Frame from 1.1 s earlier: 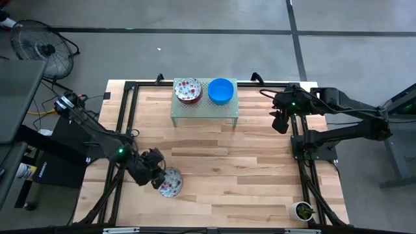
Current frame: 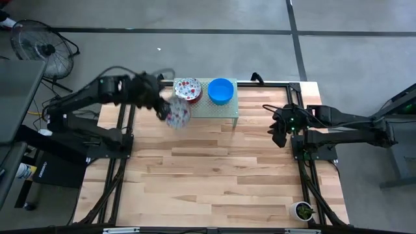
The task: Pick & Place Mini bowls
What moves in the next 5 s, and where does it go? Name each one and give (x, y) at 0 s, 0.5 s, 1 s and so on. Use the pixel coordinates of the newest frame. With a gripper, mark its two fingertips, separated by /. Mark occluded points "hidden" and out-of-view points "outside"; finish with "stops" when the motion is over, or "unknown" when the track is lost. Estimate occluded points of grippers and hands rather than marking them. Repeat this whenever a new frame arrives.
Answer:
white mini bowl with red pattern: (177, 112) (183, 90) (186, 82) (187, 84) (188, 87) stops
robot's left gripper: (170, 104)/(170, 104) (175, 77)/(175, 78) (177, 77)/(177, 77) (175, 79)/(175, 79) (177, 83)/(177, 83) (178, 80)/(180, 81) (180, 65)/(184, 68) (176, 66)/(179, 72) (188, 94)/(190, 100) (170, 108)/(173, 113) (166, 114)/(168, 118)
robot's right gripper: (268, 133)/(270, 128) (265, 131)/(267, 127) (266, 131)/(267, 127) (266, 131)/(267, 127) (266, 131)/(267, 127) (266, 131)/(267, 127) (268, 131)/(270, 127) (277, 130)/(279, 126) (279, 128)/(280, 124) (274, 132)/(274, 128) (275, 123)/(274, 119)

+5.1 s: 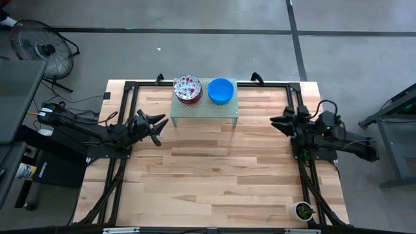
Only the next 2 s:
robot's left gripper: (166, 115)/(168, 119) (167, 119)/(170, 123) (170, 124)/(172, 130) (162, 129)/(163, 135) (155, 110)/(158, 115)
robot's right gripper: (271, 123)/(270, 120) (262, 131)/(261, 127) stops

